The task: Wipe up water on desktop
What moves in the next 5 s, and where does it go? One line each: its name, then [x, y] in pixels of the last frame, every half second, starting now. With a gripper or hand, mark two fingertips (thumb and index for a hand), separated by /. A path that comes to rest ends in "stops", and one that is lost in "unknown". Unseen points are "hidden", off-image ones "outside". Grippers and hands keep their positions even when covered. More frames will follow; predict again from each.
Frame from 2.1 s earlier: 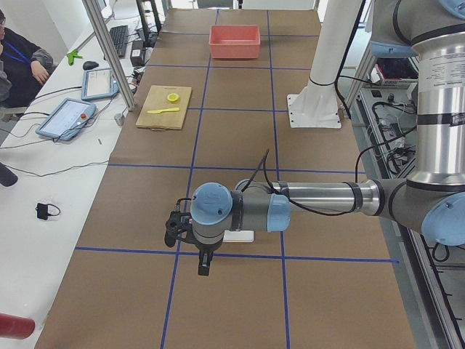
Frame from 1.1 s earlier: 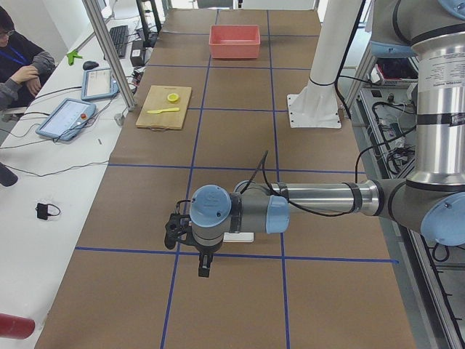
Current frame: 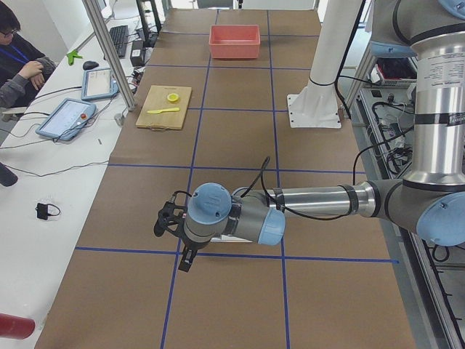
grey cloth: hidden [206, 225] [206, 225] [206, 225] [206, 225] [206, 225] [206, 225] [205, 225] [204, 224] [203, 223] [200, 210]
robot's left gripper: [185, 263]/[195, 235] [169, 240]/[183, 216] [174, 229]/[184, 206] [186, 225]/[192, 203] [191, 223]/[194, 210] [192, 223]/[194, 212] [192, 223]/[194, 214] [193, 224]/[194, 215] [193, 220]/[193, 217] [192, 216]/[193, 216] [192, 205]/[193, 204]

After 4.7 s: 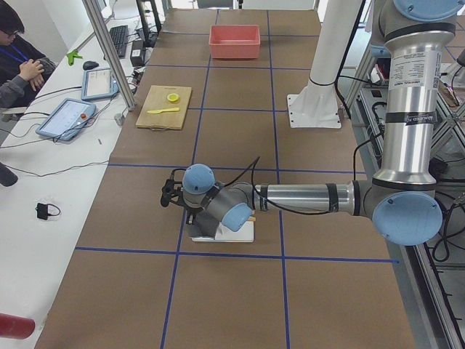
grey cloth: [203, 223] [198, 205] [194, 186] [193, 165] [191, 143] [192, 122] [194, 104] [198, 88] [202, 73] [212, 70] [220, 67]
robot's left gripper: [193, 214]/[193, 213] [191, 201]/[191, 200] [182, 178]/[182, 177] [178, 157]/[178, 157] [183, 136]/[183, 135] [185, 117]/[184, 116] [189, 99]/[189, 98] [194, 81]/[194, 81] [198, 69]/[198, 68] [211, 65]/[211, 65] [219, 62]/[218, 62]
robot's right gripper: [241, 11]/[239, 4] [241, 11]/[239, 4] [238, 12]/[235, 6] [233, 13]/[229, 9] [223, 19]/[222, 15] [215, 35]/[214, 30] [218, 56]/[214, 49] [224, 68]/[219, 60] [228, 74]/[222, 65] stops

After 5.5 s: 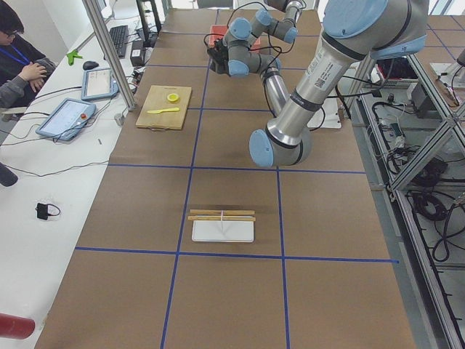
hand on the left: [43, 74]/[46, 70] [38, 70]/[40, 65] [32, 66]/[35, 61] [27, 62]/[30, 57] outside outside outside outside outside outside outside
hand on the right: [31, 85]/[35, 92] [27, 81]/[31, 88] [23, 78]/[27, 84] [18, 74]/[23, 81] outside outside outside outside outside outside outside
robot's left gripper: [220, 59]/[220, 59] [221, 58]/[220, 58] [221, 59]/[220, 59] [218, 62]/[217, 61] [213, 79]/[206, 65] [202, 101]/[196, 84] [187, 132]/[190, 115] [164, 159]/[176, 145] [159, 218]/[172, 196] [175, 281]/[187, 253] [186, 292]/[197, 264]
robot's right gripper: [227, 75]/[223, 69] [226, 74]/[224, 71] [225, 72]/[225, 72] [225, 71]/[225, 70] [224, 69]/[224, 69] [223, 68]/[222, 68] [221, 67]/[221, 66] [221, 66]/[220, 66] [219, 63]/[218, 63] [217, 59]/[217, 59] [227, 57]/[227, 56]

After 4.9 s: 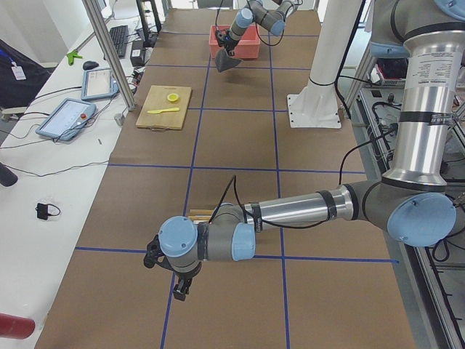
grey cloth: [226, 62] [227, 74] [228, 86] [229, 92] [231, 79] [232, 71] [231, 77] [229, 91] [228, 103] [233, 83] [235, 70]
robot's right gripper: [225, 56]/[225, 56] [232, 64]/[232, 64] [232, 82]/[232, 81] [233, 93]/[233, 92] [237, 71]/[237, 71] [234, 61]/[234, 60] [232, 76]/[232, 76] [228, 97]/[228, 97] [233, 97]/[233, 97] [238, 74]/[238, 73] [238, 59]/[238, 58]

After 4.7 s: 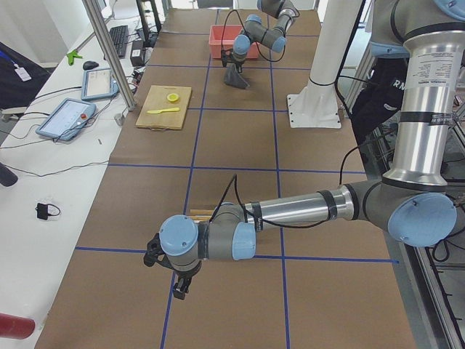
grey cloth: [235, 77] [235, 66] [231, 52] [229, 37] [229, 26] [230, 24] [230, 28] [225, 44] stops
robot's left gripper: [185, 290]/[196, 262] [186, 290]/[197, 262] [186, 291]/[197, 262] [186, 291]/[197, 263] [186, 290]/[197, 262] [186, 290]/[197, 262] [186, 291]/[198, 263] [187, 292]/[199, 264] [188, 290]/[198, 261] [193, 272]/[201, 244] [196, 259]/[204, 233]
robot's right gripper: [238, 67]/[238, 67] [238, 56]/[238, 56] [236, 44]/[236, 44] [231, 31]/[231, 31] [231, 18]/[231, 18] [233, 15]/[233, 14] [232, 22]/[231, 21] [233, 22]/[230, 16] [235, 13]/[233, 4] [240, 9]/[238, 1] [244, 6]/outside

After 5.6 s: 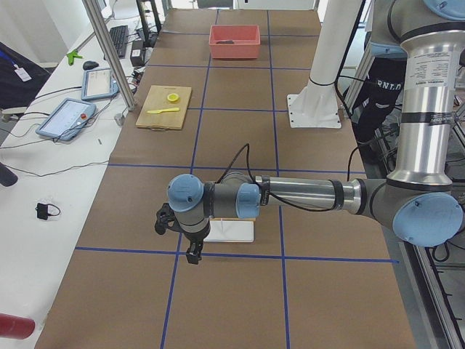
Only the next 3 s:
robot's left gripper: [198, 258]/[206, 232] [201, 260]/[208, 233] [204, 263]/[211, 236] [207, 265]/[213, 238] [208, 267]/[214, 240] [210, 269]/[215, 242] [211, 271]/[216, 244]

